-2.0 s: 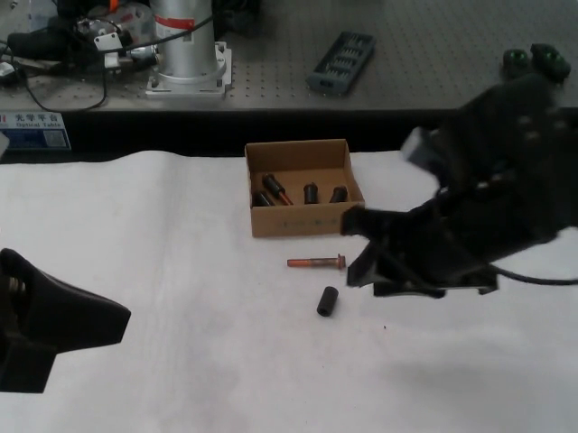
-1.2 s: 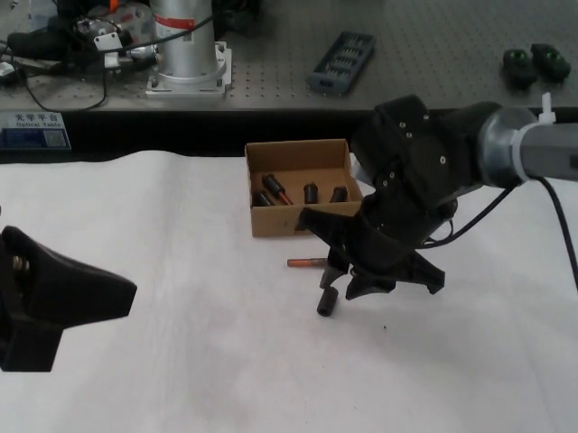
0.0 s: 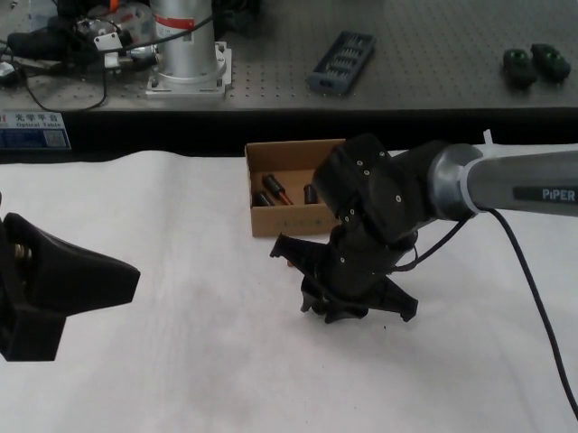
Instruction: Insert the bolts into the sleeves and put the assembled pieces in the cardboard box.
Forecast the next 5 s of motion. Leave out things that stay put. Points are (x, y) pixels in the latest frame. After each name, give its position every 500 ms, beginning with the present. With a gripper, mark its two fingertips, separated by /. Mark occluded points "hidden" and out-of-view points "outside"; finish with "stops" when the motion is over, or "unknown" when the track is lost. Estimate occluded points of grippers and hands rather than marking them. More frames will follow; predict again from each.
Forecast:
black cylindrical sleeve: (327, 301) (327, 300) (328, 301) (322, 313) (388, 290) (472, 281) (555, 288) (571, 309) (576, 302) stops
robot's left gripper: (120, 271)/(121, 271) (121, 266)/(122, 266) (122, 260)/(123, 261) (123, 259)/(124, 259) (139, 270)/(140, 270) (184, 265)/(203, 281) (289, 232)/(297, 256) (332, 220)/(337, 241) (331, 244)/(336, 264) (333, 248)/(337, 263) (335, 255)/(339, 270)
robot's right gripper: (309, 305)/(329, 315) (317, 297)/(337, 308) (321, 300)/(332, 307) (314, 310)/(322, 314) (364, 295)/(374, 293) (494, 281)/(506, 278) (558, 291)/(570, 287) (575, 309)/outside outside outside outside

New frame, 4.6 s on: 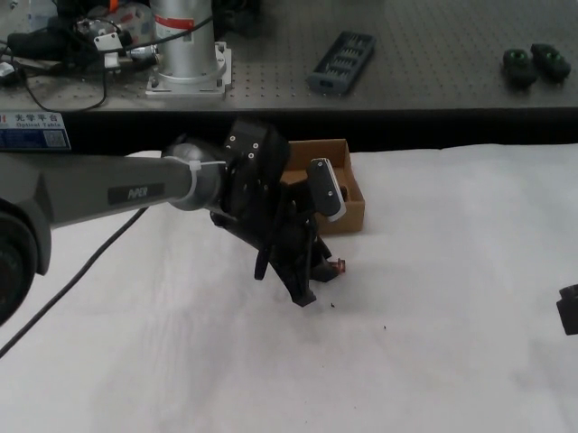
black cylindrical sleeve: (575, 308) (576, 303) (576, 303) (552, 297) (494, 284) (372, 285) (273, 258) (257, 224) (251, 213) (247, 204) (245, 194)
copper-colored bolt: (317, 266) (318, 267) (320, 264) (319, 232) (307, 178) (230, 208) (220, 118) (234, 109) (252, 111) (258, 114) (259, 113)
robot's left gripper: (333, 254)/(337, 269) (337, 258)/(340, 268) (336, 263)/(337, 268) (343, 217)/(347, 222) (334, 161)/(339, 164) (245, 189)/(250, 191) (219, 75)/(222, 73) (228, 76)/(231, 72) (259, 90)/(262, 87) stops
robot's right gripper: outside outside outside (567, 306)/outside (486, 284)/(494, 281) (365, 294)/(373, 292) (269, 254)/(276, 255) (252, 219)/(258, 221) (247, 210)/(253, 211) (243, 193)/(249, 194) (243, 189)/(248, 190)

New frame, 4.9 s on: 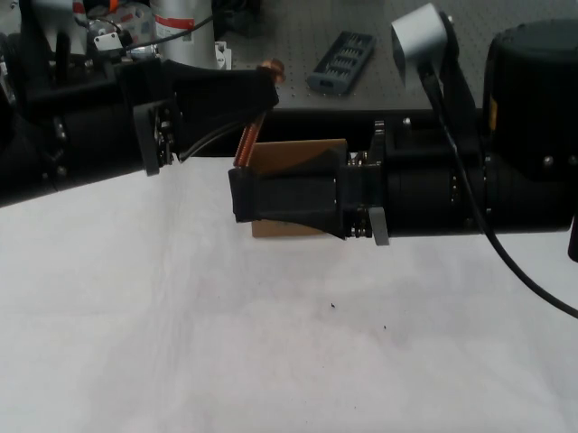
black cylindrical sleeve: (244, 194) (248, 193) (253, 192) (257, 191) (258, 192) (258, 193) (286, 167) (294, 169) (307, 161) (319, 156) (294, 123)
copper-colored bolt: (258, 114) (260, 113) (263, 112) (265, 111) (268, 115) (271, 119) (284, 127) (289, 141) (308, 166) (321, 171) (295, 134)
robot's left gripper: (259, 91)/(262, 87) (259, 89)/(262, 86) (268, 85)/(270, 81) (270, 95)/(273, 92) (275, 105)/(277, 102) (275, 102)/(278, 99) (276, 107)/(279, 105) (275, 116)/(278, 114) (271, 131)/(278, 123) (219, 108)/(227, 92) (15, 142)/(21, 113)
robot's right gripper: (243, 189)/(248, 191) (240, 182)/(246, 183) (258, 176)/(262, 178) (258, 181)/(263, 182) (257, 188)/(261, 190) (256, 184)/(260, 185) (287, 162)/(290, 164) (298, 161)/(299, 163) (311, 153)/(312, 155) (318, 156)/(321, 159) (285, 111)/(290, 115)

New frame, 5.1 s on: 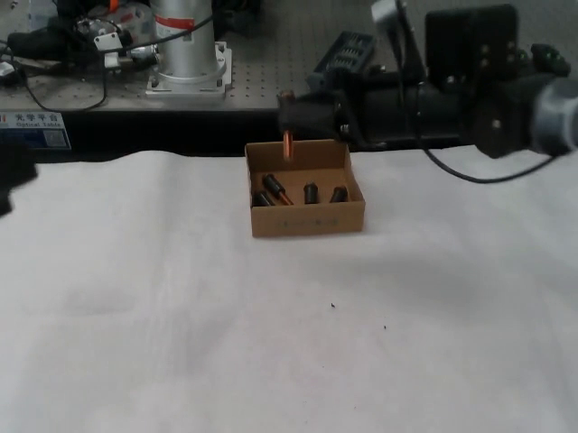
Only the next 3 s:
black cylindrical sleeve: (287, 115) (303, 151) (317, 189) (327, 192) stops
copper-colored bolt: (288, 125) (302, 159) (318, 196) (324, 200) stops
robot's left gripper: outside/(4, 138) outside outside outside outside outside outside
robot's right gripper: (287, 116)/(292, 120) (301, 149)/(307, 153) (311, 174)/(324, 181) (309, 151)/(328, 161) (410, 187)/(437, 187) (516, 262)/(544, 253) outside

